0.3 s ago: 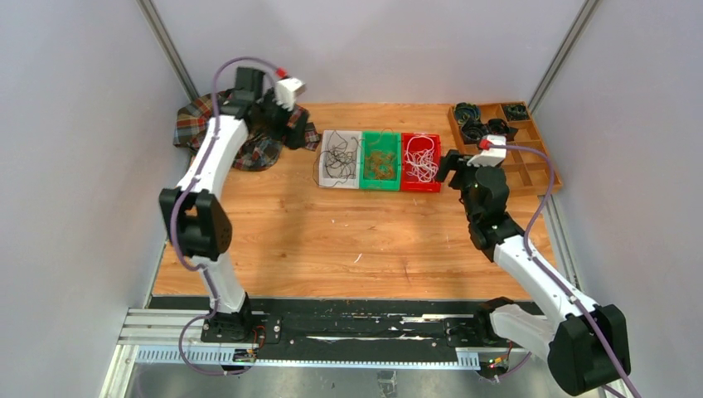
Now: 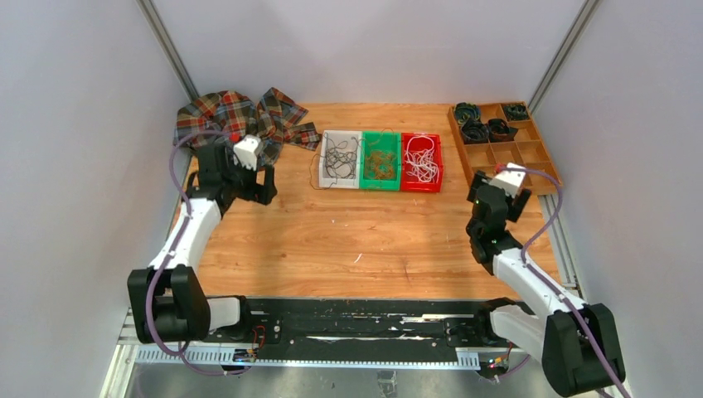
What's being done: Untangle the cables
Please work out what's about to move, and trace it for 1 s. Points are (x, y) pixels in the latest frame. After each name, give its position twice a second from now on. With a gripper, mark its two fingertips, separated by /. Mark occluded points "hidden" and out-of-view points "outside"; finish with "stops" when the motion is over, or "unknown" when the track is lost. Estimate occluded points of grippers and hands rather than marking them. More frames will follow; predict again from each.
robot's left gripper: (250, 182)/(276, 190) (251, 199)/(278, 205) (254, 197)/(282, 204)
robot's right gripper: (488, 184)/(517, 196) (499, 208)/(526, 222) (476, 201)/(504, 207)

